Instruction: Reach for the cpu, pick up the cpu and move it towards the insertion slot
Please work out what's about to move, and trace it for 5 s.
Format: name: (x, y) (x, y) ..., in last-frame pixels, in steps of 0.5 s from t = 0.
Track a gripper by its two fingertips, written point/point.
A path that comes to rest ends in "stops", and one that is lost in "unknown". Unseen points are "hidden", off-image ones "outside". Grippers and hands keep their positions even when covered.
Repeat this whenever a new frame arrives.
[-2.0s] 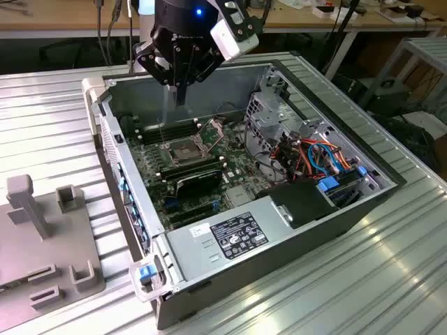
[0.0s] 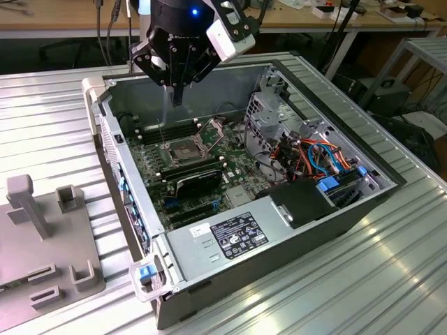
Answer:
gripper: (176, 102)/(176, 102) (174, 102)/(174, 102) (172, 102)/(172, 102) (170, 103)/(170, 103) (168, 103)/(168, 103) (167, 103)/(166, 103) (165, 104)/(165, 104) (164, 104)/(163, 104) (162, 104)/(162, 104) stops

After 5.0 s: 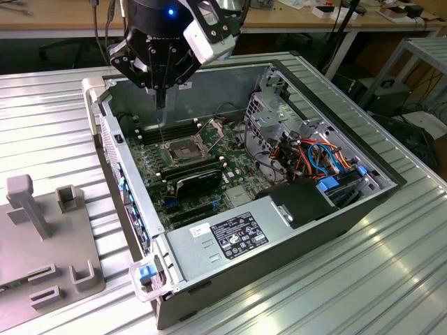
gripper: (160, 105)/(159, 105) (158, 105)/(158, 105) (156, 105)/(156, 105) (155, 105)/(154, 105) (153, 106)/(153, 106) (151, 106)/(151, 106) (149, 106)/(149, 106) (147, 107)/(147, 107) (145, 107)/(144, 107) (143, 107)/(143, 107) (141, 107)/(141, 108)

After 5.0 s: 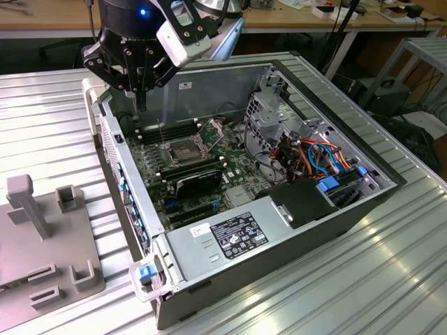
gripper: (141, 107)/(141, 108) (139, 108)/(139, 108) (137, 108)/(137, 108) (135, 108)/(135, 108) (134, 109)/(133, 109) (132, 109)/(131, 109) (130, 109)/(129, 109) (128, 110)/(128, 110) stops

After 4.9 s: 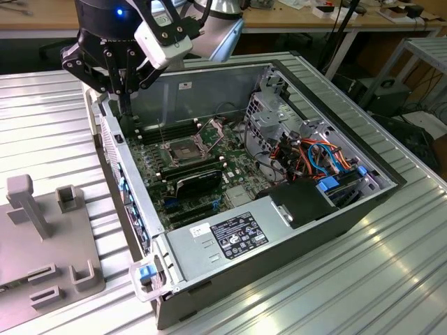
gripper: (126, 110)/(125, 110) (123, 110)/(122, 110) (120, 111)/(120, 111) (117, 111)/(117, 111) (114, 112)/(114, 112) (112, 112)/(112, 112) (110, 112)/(109, 113) (107, 113)/(107, 113) (105, 113)/(104, 113) (103, 114)/(102, 114) (99, 114)/(99, 114)

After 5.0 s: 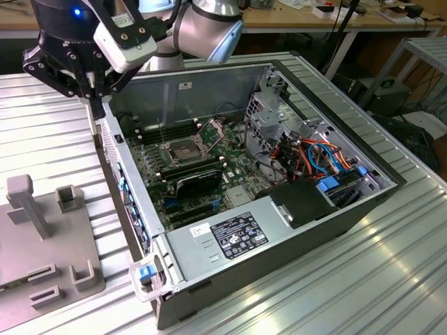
gripper: (99, 114)/(99, 114) (97, 114)/(96, 115) (93, 115)/(93, 115) (91, 115)/(90, 115) (88, 116)/(88, 116) (86, 116)/(86, 116) (84, 116)/(84, 116) (82, 117)/(81, 117) stops

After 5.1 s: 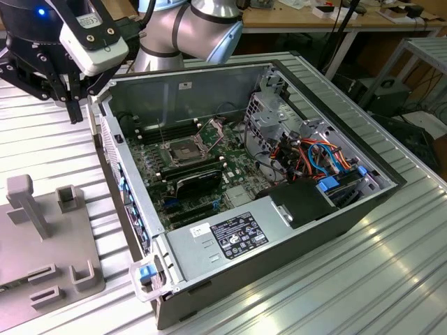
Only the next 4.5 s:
gripper: (78, 117)/(78, 117) (75, 118)/(74, 118) (72, 118)/(71, 118) (67, 119)/(67, 119) (64, 120)/(63, 120) (60, 120)/(59, 120) (56, 121)/(55, 121) (52, 122)/(51, 122) (44, 123)/(44, 123) (38, 124)/(37, 124)

